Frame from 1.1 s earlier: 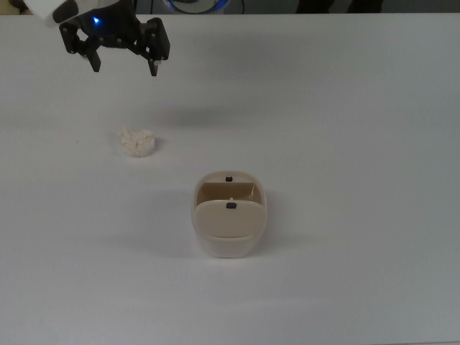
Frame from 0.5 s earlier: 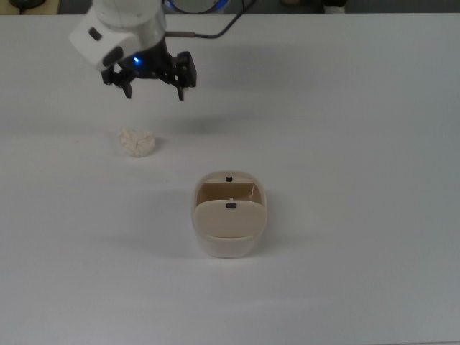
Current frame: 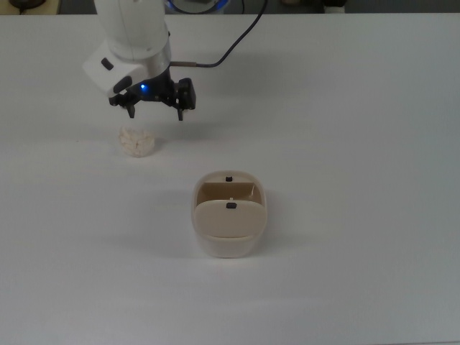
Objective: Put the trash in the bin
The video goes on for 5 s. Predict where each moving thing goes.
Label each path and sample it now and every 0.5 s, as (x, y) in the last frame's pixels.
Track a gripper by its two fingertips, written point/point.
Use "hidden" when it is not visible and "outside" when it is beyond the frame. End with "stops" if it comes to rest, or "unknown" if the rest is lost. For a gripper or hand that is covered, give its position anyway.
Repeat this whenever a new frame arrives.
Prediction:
crumpled white paper ball: (137, 142) (137, 142) (133, 143) (129, 146) (122, 148) (138, 152) (201, 165) (213, 174) hidden hidden hidden
gripper: (134, 114)/(179, 117) (109, 134)/(151, 138) (111, 138)/(152, 141) (120, 140)/(143, 142) (121, 144)/(128, 145) (135, 144)/(140, 145) (208, 161)/(213, 163) (202, 163)/(232, 172) (194, 153)/(241, 167) (180, 77)/(230, 86) (144, 38)/(197, 47)

